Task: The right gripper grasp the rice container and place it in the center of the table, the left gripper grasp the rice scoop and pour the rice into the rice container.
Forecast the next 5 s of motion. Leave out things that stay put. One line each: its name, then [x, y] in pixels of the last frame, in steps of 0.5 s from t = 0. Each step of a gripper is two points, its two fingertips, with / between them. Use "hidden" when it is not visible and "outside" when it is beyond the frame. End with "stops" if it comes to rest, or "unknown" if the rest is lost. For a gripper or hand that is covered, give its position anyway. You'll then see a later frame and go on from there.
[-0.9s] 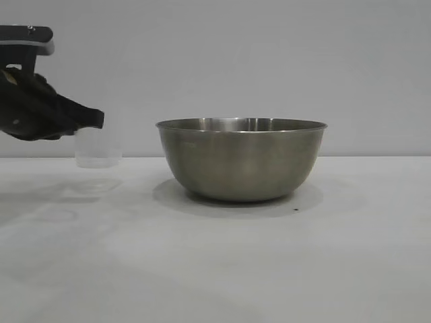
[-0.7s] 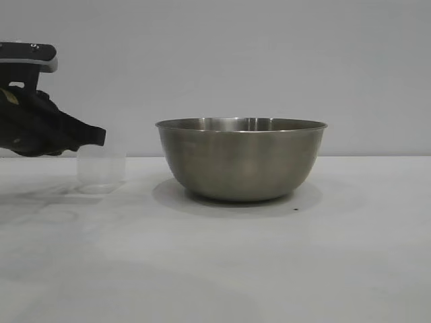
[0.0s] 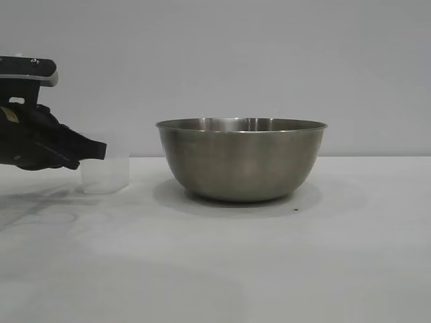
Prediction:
black robot gripper: [104, 151]/[96, 147] [104, 158]/[79, 141] [92, 164]/[71, 146] [71, 137]/[55, 117] [57, 69]/[61, 40] outside outside outside outside outside outside

